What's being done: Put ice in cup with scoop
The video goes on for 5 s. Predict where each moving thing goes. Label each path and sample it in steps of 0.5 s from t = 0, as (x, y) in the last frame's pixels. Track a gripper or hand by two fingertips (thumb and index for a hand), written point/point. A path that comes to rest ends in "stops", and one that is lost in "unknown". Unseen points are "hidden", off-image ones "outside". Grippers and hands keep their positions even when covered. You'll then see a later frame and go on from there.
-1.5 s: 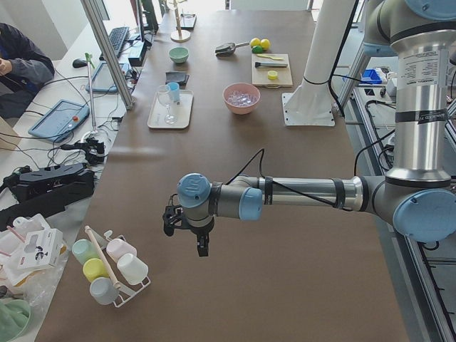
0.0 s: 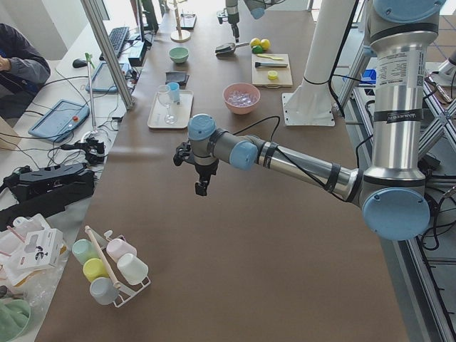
metal scoop: (228, 48) (228, 48) (228, 48) (228, 48) (229, 48) (230, 47) (225, 38) (219, 30) (225, 36) (230, 43) (235, 50)
robot's left gripper: (204, 195)/(213, 176) (210, 164)/(223, 149) (215, 141)/(229, 129) (219, 125)/(235, 115) (222, 110)/(239, 103) (223, 107)/(240, 102) (225, 111)/(242, 107) (228, 114)/(245, 112) (226, 116)/(242, 115) (230, 117)/(245, 117) (232, 115)/(248, 117)
robot's right gripper: (238, 40)/(236, 34) (245, 43)/(242, 37) (246, 45)/(243, 39) (245, 46)/(243, 41) (245, 47)/(244, 45) (248, 45)/(247, 44) (245, 36)/(244, 34) (237, 30)/(236, 29) (239, 28)/(237, 27) (239, 31)/(236, 31) (243, 33)/(240, 33)

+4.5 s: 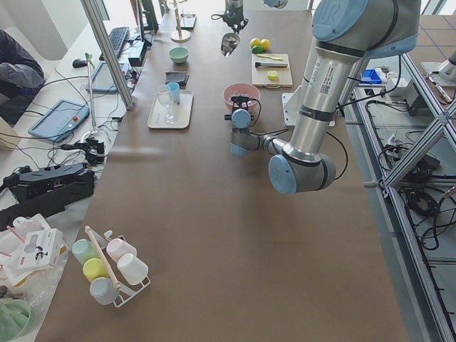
metal scoop: (230, 43) (235, 50) (236, 58) (236, 66) (236, 71) (236, 75) (237, 77) (238, 79) (239, 82) (239, 85) (239, 87)
robot's right gripper: (239, 31)/(236, 31) (243, 33)/(240, 33) (242, 38)/(239, 38) (237, 47)/(233, 47) (237, 51)/(234, 52) (239, 50)/(236, 51) (241, 52)/(238, 53) (241, 56)/(238, 56) (244, 60)/(240, 60) (243, 64)/(240, 65) (243, 68)/(239, 68)

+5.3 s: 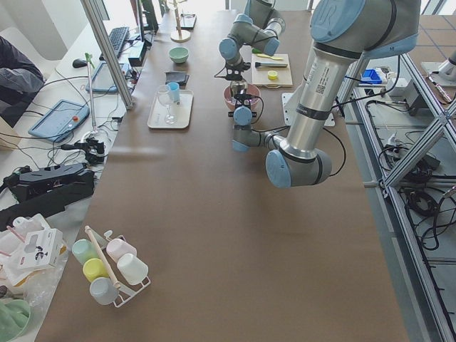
metal scoop: (239, 88) (239, 86) (240, 85) (240, 85) (239, 85) (238, 84) (238, 78) (238, 69) (237, 60) (221, 53) (206, 50)
robot's left gripper: (234, 114)/(249, 114) (234, 114)/(249, 114) (234, 115)/(249, 115) (233, 114)/(249, 114) (233, 113)/(249, 113) (233, 114)/(249, 113) (233, 114)/(249, 114) (233, 115)/(249, 114) (232, 114)/(248, 114) (228, 117)/(244, 116) (224, 116)/(240, 114)
robot's right gripper: (244, 68)/(240, 68) (245, 69)/(241, 69) (246, 70)/(243, 70) (246, 72)/(243, 72) (246, 73)/(242, 73) (245, 75)/(242, 74) (247, 71)/(243, 71) (248, 66)/(245, 65) (246, 59)/(243, 58) (238, 54)/(235, 52) (222, 45)/(220, 43)

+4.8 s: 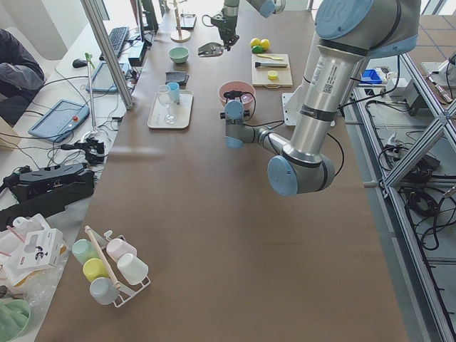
metal scoop: (212, 49) (199, 51) (193, 55) (190, 59) (187, 63) (187, 63) (186, 60) (185, 53) (183, 46) (190, 40) (204, 36)
robot's left gripper: (226, 117)/(242, 115) (220, 115)/(236, 112) (213, 117)/(230, 112) (210, 128)/(226, 121) (202, 136)/(217, 129) (201, 144)/(217, 136) (199, 172)/(213, 159) (207, 217)/(215, 197) (220, 245)/(221, 219) (227, 258)/(224, 232) (226, 260)/(223, 233)
robot's right gripper: (229, 49)/(226, 47) (217, 44)/(215, 42) (209, 51)/(208, 49) (205, 56)/(204, 54) (206, 55)/(205, 53) (208, 51)/(207, 49) (206, 49)/(205, 47) (204, 48)/(203, 46) (201, 39)/(199, 37) (214, 26)/(213, 24) (233, 22)/(232, 20)

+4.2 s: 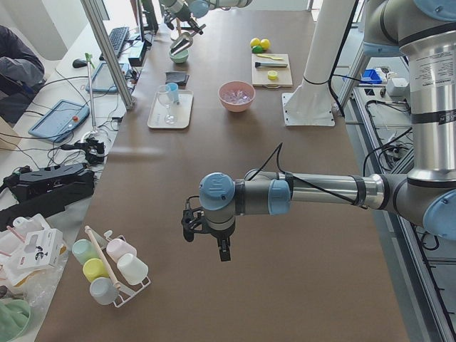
metal scoop: (182, 43) (196, 38) (210, 34) (220, 31) (221, 33) (216, 36) (214, 38) (214, 40) stops
human hand: outside outside outside (4, 55)/(1, 58) (4, 54)/(1, 58) (3, 55)/(1, 58) (3, 55)/(1, 58) (3, 55)/(1, 58) (3, 55)/(1, 59) (2, 61)/(0, 66) (2, 66)/(0, 71)
robot's right gripper: (203, 32)/(202, 30) (224, 23)/(223, 21) (237, 24)/(236, 22) (238, 31)/(238, 29) (239, 33)/(239, 31) (235, 36)/(235, 34) (228, 38)/(228, 36) (229, 40)/(229, 38) (228, 42)/(229, 38) (225, 41)/(226, 32) (219, 17)/(220, 11)

